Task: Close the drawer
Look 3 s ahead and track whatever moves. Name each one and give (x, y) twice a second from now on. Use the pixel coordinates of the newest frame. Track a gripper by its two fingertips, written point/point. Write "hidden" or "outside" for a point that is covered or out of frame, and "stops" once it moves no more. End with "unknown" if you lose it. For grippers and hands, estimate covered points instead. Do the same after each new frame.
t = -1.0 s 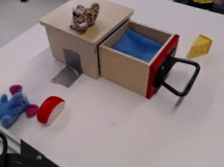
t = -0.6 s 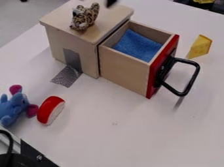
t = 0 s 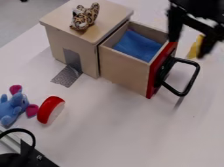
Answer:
wooden drawer with red front: (141, 59) (141, 58) (143, 56) (141, 59) (141, 59) (136, 56) (125, 51)
black robot gripper: (172, 41)/(200, 58) (195, 82)/(221, 98) (192, 83)/(217, 99) (194, 62)/(220, 79) (184, 69)/(209, 85) (175, 81)/(191, 91) (165, 76)/(172, 80)

